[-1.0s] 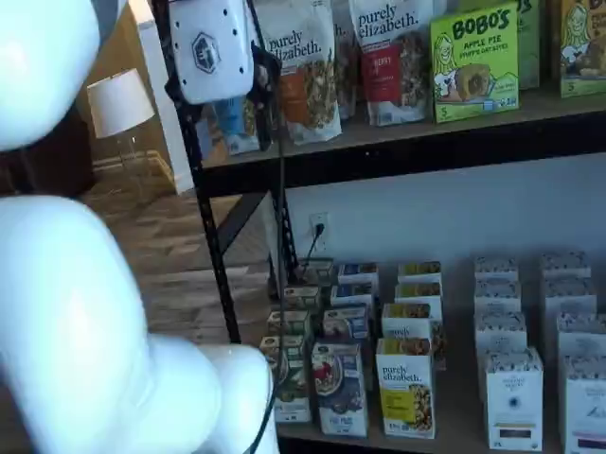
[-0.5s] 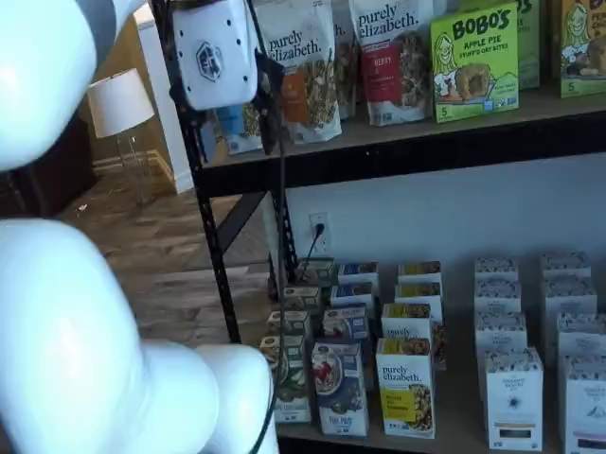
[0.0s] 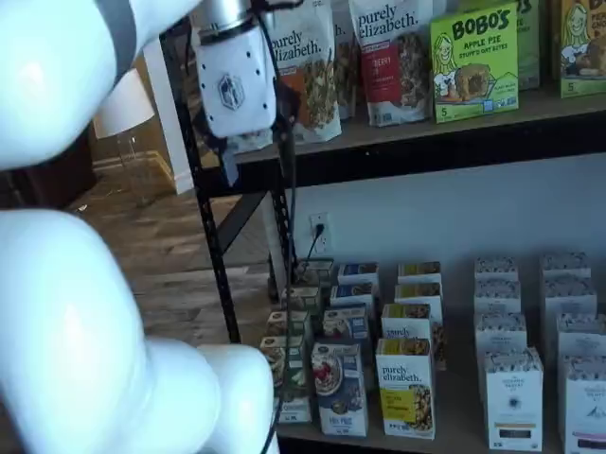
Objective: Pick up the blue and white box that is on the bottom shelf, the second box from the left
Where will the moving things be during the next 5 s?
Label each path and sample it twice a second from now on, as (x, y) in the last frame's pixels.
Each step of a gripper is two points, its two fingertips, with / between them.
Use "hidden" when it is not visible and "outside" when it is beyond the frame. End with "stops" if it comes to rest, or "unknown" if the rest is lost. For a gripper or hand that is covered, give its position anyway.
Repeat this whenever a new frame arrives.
gripper: (234, 176)/(286, 169) (252, 209)/(301, 205) (261, 245)/(308, 244) (268, 278)/(312, 279) (272, 298)/(314, 299) (271, 308)/(310, 309) (274, 320)/(311, 320) (278, 334)/(314, 334) (293, 340)/(328, 339) (306, 340)/(340, 340) (312, 341)/(345, 340)

